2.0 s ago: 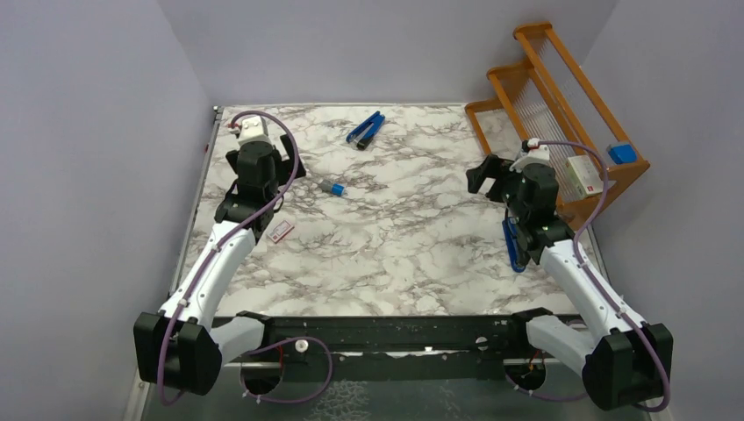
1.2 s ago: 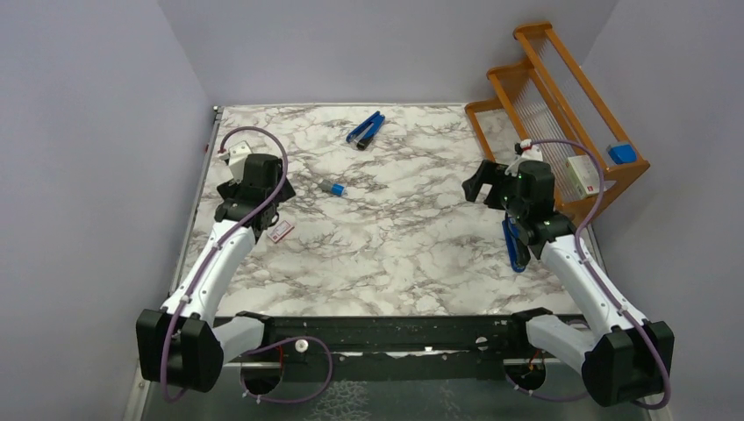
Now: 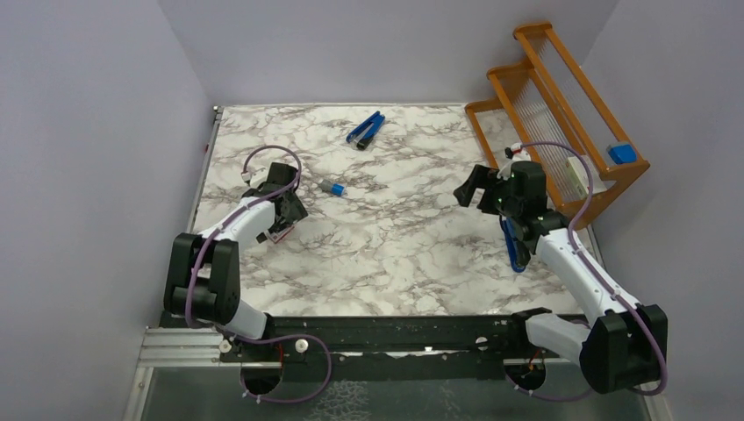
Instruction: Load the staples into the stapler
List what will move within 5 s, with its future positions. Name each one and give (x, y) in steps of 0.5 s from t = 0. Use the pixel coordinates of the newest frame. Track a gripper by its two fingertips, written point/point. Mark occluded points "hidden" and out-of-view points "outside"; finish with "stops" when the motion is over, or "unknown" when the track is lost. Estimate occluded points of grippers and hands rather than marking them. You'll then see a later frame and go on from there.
blue stapler with metal staple channel: (366, 130) (366, 130) (366, 130) (366, 130) (366, 130) (366, 130) (366, 130) (366, 130) (366, 130) (364, 129) (382, 164)
robot's left gripper: (266, 235)/(295, 219) (268, 238)/(296, 222) (267, 238)/(294, 222) (263, 234)/(290, 217) (288, 155)/(319, 150) (358, 110)/(384, 122) (339, 118)/(357, 125) (344, 129)/(357, 134) (347, 131)/(354, 133) (354, 133)/(354, 133) (371, 170)/(371, 170)
robot's right gripper: (457, 191)/(485, 197) (455, 193)/(483, 199) (453, 195)/(481, 200) (453, 195)/(480, 201) (454, 196)/(482, 202) (454, 203)/(481, 208) (453, 209)/(479, 213) (452, 213)/(478, 217) (451, 213)/(477, 218) (452, 211)/(477, 217) (450, 195)/(471, 206)

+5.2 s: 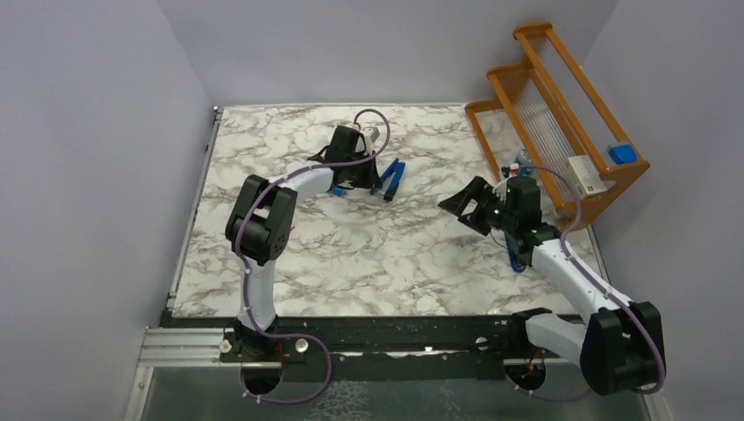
blue stapler with metal staple channel: (389, 179) (409, 197) (420, 204) (416, 207) (409, 213) (409, 213) (413, 212) (425, 226) (437, 228) (432, 222) (420, 226)
robot's left gripper: (380, 184)/(380, 184) (407, 208)/(407, 208) (412, 212)/(412, 212) (410, 213)/(410, 213) (391, 226)/(391, 226) (376, 225)/(383, 228) (370, 221)/(383, 227) (346, 218)/(361, 223) (345, 199)/(364, 207) (394, 196)/(400, 214) (415, 205)/(413, 224)
robot's right gripper: (441, 203)/(459, 217) (433, 206)/(444, 225) (422, 211)/(428, 224) (419, 211)/(422, 217) (425, 219)/(430, 223) (432, 216)/(437, 217) (438, 216)/(444, 217) (448, 215)/(454, 215) (451, 213)/(457, 213) (443, 208)/(449, 205) (420, 220)/(424, 213)

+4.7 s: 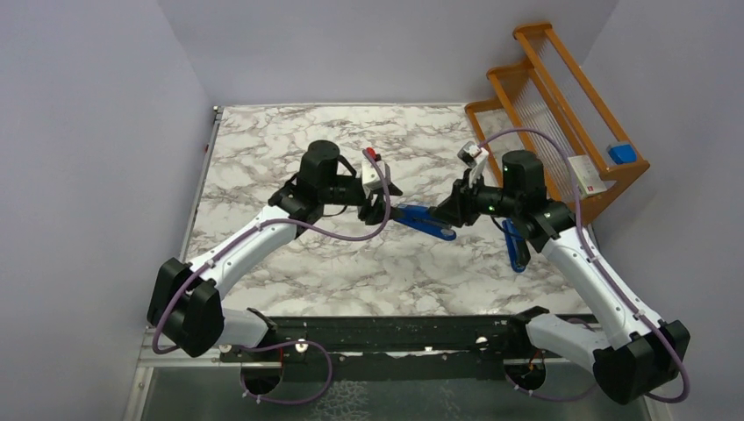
blue stapler with metal staple channel: (424, 221) (418, 229) (416, 232) (409, 227) (410, 205) (410, 198) stops
robot's left gripper: (403, 195)/(405, 214) (415, 216)/(413, 233) (419, 222)/(416, 237) (416, 223)/(415, 231) (408, 206)/(411, 214) (411, 193)/(414, 200) stops
robot's right gripper: (431, 213)/(436, 208) (419, 221)/(422, 213) (418, 223)/(420, 215) (422, 221)/(432, 202) (449, 184)/(463, 191) (438, 180)/(447, 189) (432, 177)/(437, 182) (430, 176)/(434, 180) (429, 175)/(432, 180) stops

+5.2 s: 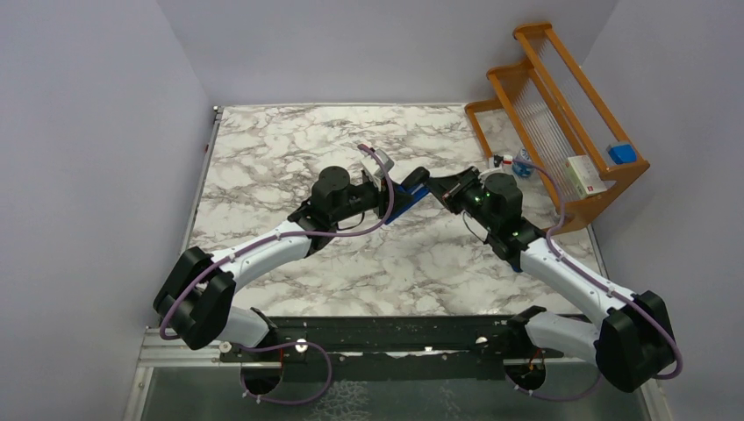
blue stapler with metal staple channel: (408, 195) (414, 212) (430, 202) (441, 199) (449, 197) (448, 198) (438, 200) (434, 197) (432, 193) (421, 194) (412, 194)
robot's left gripper: (410, 190)/(415, 196) (411, 177)/(427, 200) (424, 178)/(437, 197) (433, 173)/(452, 182) (445, 166)/(470, 168) (436, 171)/(457, 172) (415, 173)/(427, 173) (365, 204)/(385, 201) (352, 201)/(381, 198) (381, 172)/(398, 198) (402, 191)/(410, 213)
robot's right gripper: (424, 181)/(425, 182) (430, 190)/(431, 190) (443, 178)/(444, 178) (460, 176)/(461, 177) (466, 175)/(467, 175) (465, 174)/(466, 175) (466, 177)/(467, 177) (468, 177)/(469, 177) (470, 157)/(471, 158) (448, 153)/(449, 153) (438, 153)/(439, 153)

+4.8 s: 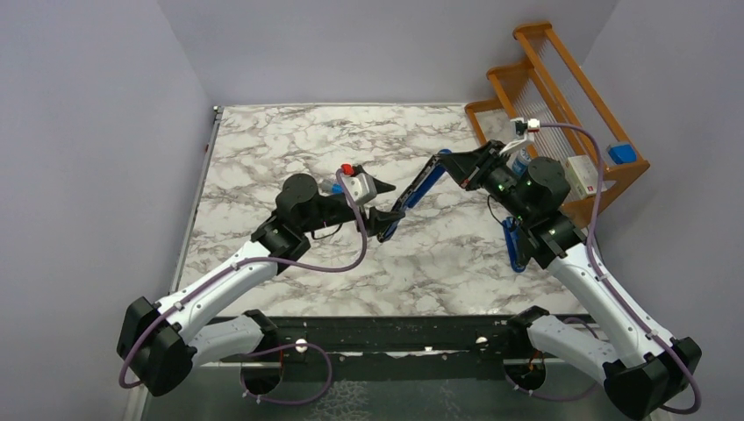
blue stapler with metal staple channel: (413, 194) (412, 193) (411, 191) (408, 190) (399, 207) (386, 226) (363, 239) stops
robot's left gripper: (398, 189)/(406, 213) (405, 190)/(412, 204) (408, 188)/(414, 198) (404, 190)/(409, 200) (394, 206)/(397, 218) (388, 224)/(387, 235) (366, 236)/(363, 245) (368, 222)/(364, 242) (357, 177)/(363, 206) (313, 147)/(346, 159) (289, 156)/(323, 157)
robot's right gripper: (440, 154)/(441, 154) (437, 153)/(438, 153) (438, 152)/(438, 152) (440, 152)/(448, 153) (467, 152)/(476, 156) (465, 165)/(476, 169) (461, 171)/(472, 174) (461, 174)/(472, 177) (456, 185)/(476, 189) (386, 230)/(403, 220) (365, 237)/(375, 221)

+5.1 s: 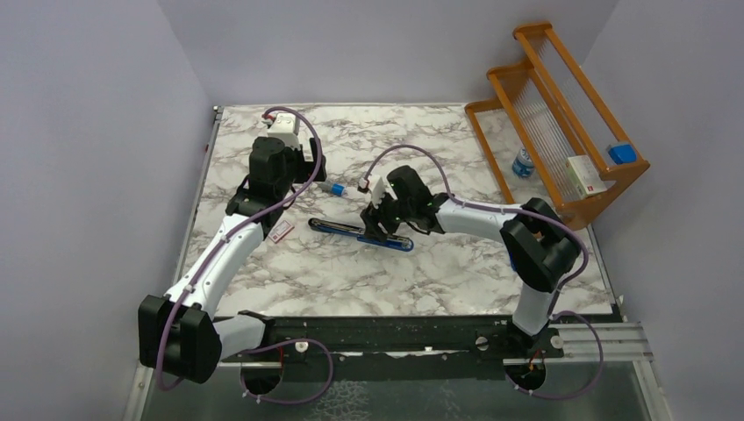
blue stapler with metal staple channel: (362, 234) (362, 233) (348, 219) (336, 213) stops
blue and black stapler: (515, 243) hidden hidden (515, 243) (515, 243) (515, 243) (515, 243) (509, 243) (498, 240) (441, 242) (396, 257)
robot's left gripper: (289, 156)/(323, 157) (288, 155)/(323, 157) (287, 158)/(321, 159) (275, 150)/(312, 150) (276, 152)/(313, 152) (295, 156)/(331, 160) (307, 158)/(342, 165) (307, 158)/(342, 165) (307, 159)/(342, 166) (301, 161)/(337, 166) (273, 161)/(312, 160)
robot's right gripper: (364, 236)/(373, 221) (365, 235)/(369, 228) (352, 223)/(354, 218) (334, 218)/(340, 207) (370, 206)/(389, 192) (482, 203)/(512, 214) (511, 209)/(537, 228) (497, 221)/(522, 239) (498, 230)/(506, 235) (451, 222)/(458, 221) (386, 256)/(389, 250)

